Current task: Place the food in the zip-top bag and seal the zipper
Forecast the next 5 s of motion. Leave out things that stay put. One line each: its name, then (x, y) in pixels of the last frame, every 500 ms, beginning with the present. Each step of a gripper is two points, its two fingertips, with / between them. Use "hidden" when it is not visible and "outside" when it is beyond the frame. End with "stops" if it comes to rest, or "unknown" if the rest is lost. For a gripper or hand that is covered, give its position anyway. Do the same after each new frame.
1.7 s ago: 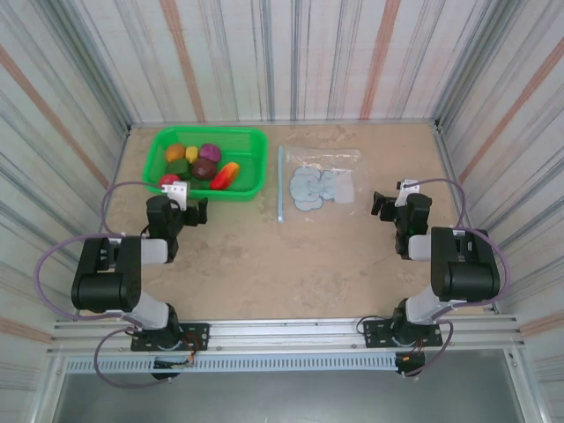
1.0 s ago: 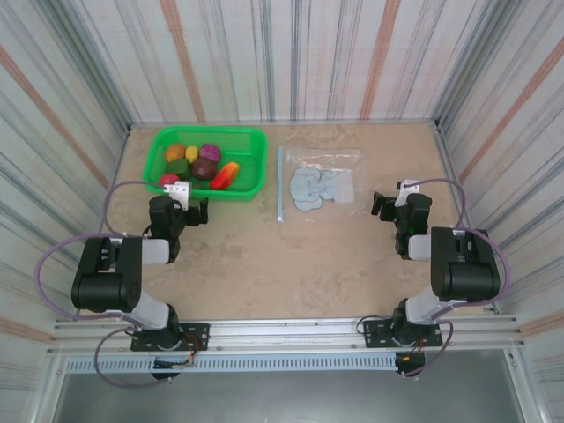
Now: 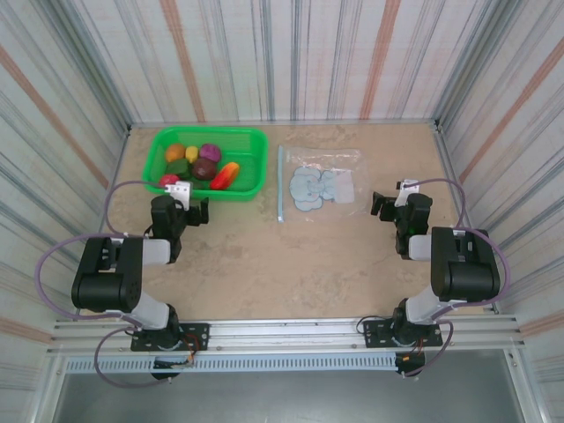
clear zip-top bag: (322, 183) (322, 183) (322, 183) (322, 183) (322, 183) (324, 184) (332, 189) (331, 193) (330, 197) stops
robot's left gripper: (178, 197)/(207, 199) (165, 190)/(198, 191) (179, 188)/(215, 196) (189, 197)/(221, 199) (186, 200)/(217, 197) (190, 202)/(220, 197) (192, 203)/(220, 198) (221, 210)/(246, 205) (273, 214)/(290, 210) (297, 203)/(297, 203) (296, 201)/(296, 201)
robot's right gripper: (375, 193)/(403, 195) (381, 177)/(413, 179) (323, 192)/(356, 179) (309, 185)/(337, 186) (278, 180)/(293, 181) (281, 179)/(290, 179) (290, 186)/(290, 186) (299, 187)/(299, 187) (302, 191)/(302, 191) (303, 195)/(303, 195) (297, 199)/(299, 199)

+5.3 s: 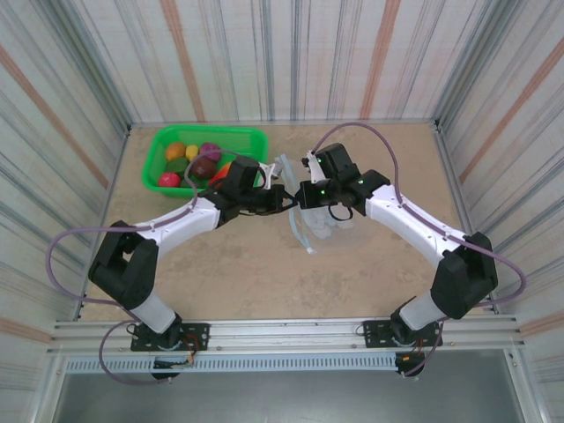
clear zip-top bag: (328, 202) (319, 193) (315, 183) (318, 183) (314, 185) (309, 188) (305, 187) (300, 186) (316, 189) (339, 186) (338, 196)
robot's left gripper: (297, 203)/(297, 203) (281, 206)/(281, 206) (263, 192)/(274, 189) (285, 179)/(285, 179) (300, 189)/(300, 189) (289, 196)/(313, 183) (275, 205)/(303, 195) (282, 195)/(309, 187) (282, 189)/(306, 183) (223, 160)/(237, 154) (228, 184)/(228, 184)
robot's right gripper: (297, 197)/(297, 197) (320, 180)/(320, 180) (326, 169)/(326, 169) (318, 170)/(318, 170) (307, 173)/(307, 173) (305, 174)/(305, 174) (314, 168)/(314, 168) (313, 170)/(313, 170) (324, 170)/(324, 170) (339, 171)/(340, 171) (336, 189)/(336, 189)

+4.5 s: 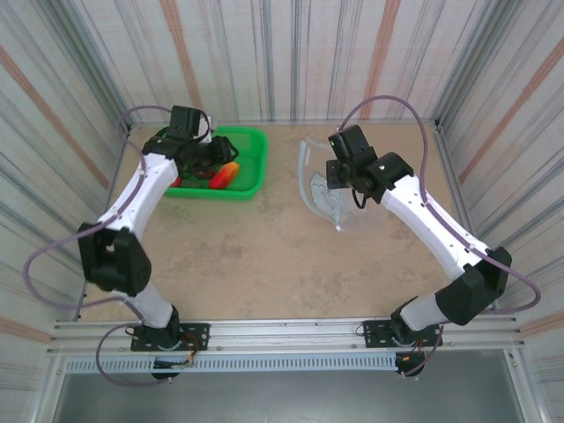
clear zip-top bag: (339, 186) (338, 196) (337, 206) (344, 201) (349, 198) (347, 203) (347, 204) (348, 206) (349, 209) (347, 207) (342, 201)
green plastic basket: (205, 163) (206, 168) (207, 173) (234, 193) (254, 211) (249, 219) (244, 224) stops
purple onion: hidden hidden hidden hidden hidden (253, 206) (248, 212) (247, 213) (246, 212) (246, 205) (268, 191)
red-orange mango: (225, 175) (222, 182) (219, 189) (246, 209) (268, 226) (266, 232) (263, 236) stops
dark maroon fruit: (204, 168) hidden hidden hidden hidden (241, 225) (239, 232) stops
red apple: (168, 182) (167, 183) (167, 184) (192, 208) (212, 227) hidden (201, 250) stops
dark green avocado: (194, 183) hidden hidden hidden (232, 235) (228, 245) (225, 252) stops
orange fruit: hidden hidden (183, 156) hidden hidden (211, 204) (208, 209) stops
small yellow fruit: hidden hidden (199, 160) hidden hidden (229, 207) (224, 213) stops
robot's left gripper: (223, 160)/(238, 154) (228, 183)/(228, 183) (244, 209)/(244, 209) (292, 242)/(292, 242) (278, 219)/(278, 219) (215, 242)/(215, 242) (202, 244)/(213, 241) (221, 211)/(251, 209) (233, 217)/(259, 216) (232, 206)/(252, 204) (263, 193)/(282, 193)
robot's right gripper: (340, 171)/(340, 171) (336, 189)/(336, 189) (341, 192)/(341, 192) (350, 193)/(350, 192) (360, 189)/(361, 189) (356, 190)/(357, 190) (355, 191)/(355, 191) (355, 192)/(355, 192) (356, 194)/(356, 194) (355, 193)/(355, 193) (348, 185)/(348, 185)

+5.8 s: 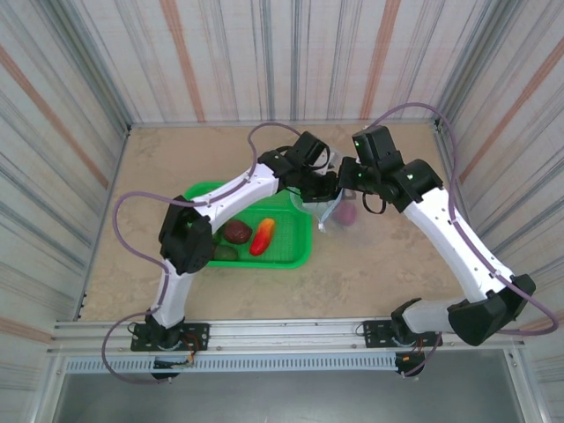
clear zip-top bag: (333, 195) (329, 190) (328, 187) (333, 184) (343, 186) (352, 191) (351, 192) (350, 193) stops
purple onion: (345, 212) (336, 218) (333, 222) (339, 222) (354, 221) (368, 223) stops
red-orange mango: (263, 237) (263, 237) (263, 237) (263, 237) (263, 237) (263, 237) (264, 235) (263, 235) (280, 210) (306, 181) (328, 202)
robot's left gripper: (328, 199)/(353, 197) (320, 193)/(347, 190) (307, 172)/(330, 171) (297, 171)/(297, 171) (253, 210)/(256, 210) (258, 224)/(273, 227) (259, 226)/(275, 229) (262, 233)/(271, 235) (262, 206)/(272, 206) (316, 166)/(324, 162) (335, 183)/(344, 180)
robot's right gripper: (345, 173)/(345, 173) (341, 169)/(341, 169) (351, 174)/(352, 174) (355, 175)/(355, 175) (367, 167)/(367, 167) (367, 176)/(367, 176) (364, 177)/(364, 177) (361, 178)/(362, 178) (361, 178)/(362, 178) (357, 179)/(357, 179) (356, 177)/(356, 177)

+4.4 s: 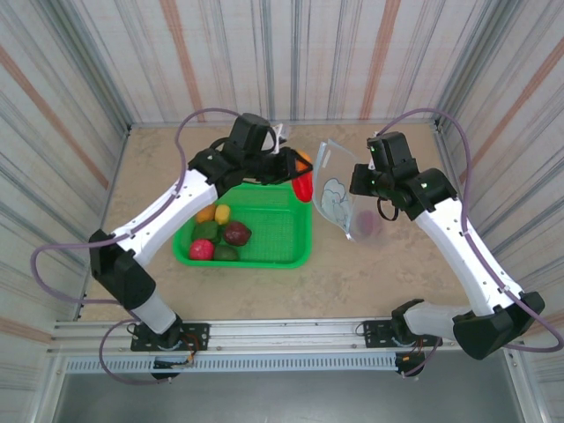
clear zip-top bag: (349, 194) (347, 196) (345, 198) (344, 199) (344, 199) (343, 201) (343, 203) (341, 203) stops
red-orange mango: (302, 177) (323, 198) (345, 219) (355, 228) (356, 229) (357, 231) (357, 232) (356, 232) (355, 232) (355, 232) (349, 230)
dark maroon fruit: (236, 234) (236, 234) (236, 234) (236, 234) (236, 234) (236, 234) (236, 234) (238, 234) (239, 226) (263, 201) (302, 189)
robot's left gripper: (302, 172)/(310, 169) (334, 181)/(343, 177) (340, 192)/(353, 187) (343, 190)/(347, 189) (281, 180)/(294, 178) (222, 227)/(253, 223) (217, 236)/(248, 230) (225, 239)/(254, 233) (228, 234)/(251, 229) (240, 208)/(263, 204) (310, 186)/(331, 185)

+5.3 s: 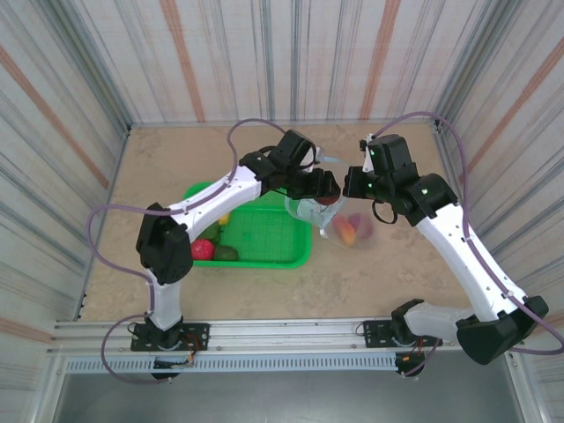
purple onion: (360, 226) (363, 237) stops
dark maroon fruit: (326, 190) (341, 205) (350, 214) stops
robot's left gripper: (317, 194)/(338, 192) (325, 193)/(347, 190) (333, 190)/(335, 190) (269, 191)/(279, 191) (193, 243)/(217, 235) (186, 254)/(212, 247) (190, 255)/(214, 249) (196, 256)/(214, 251) (192, 246)/(208, 241) (191, 256)/(214, 250) (203, 256)/(218, 251)

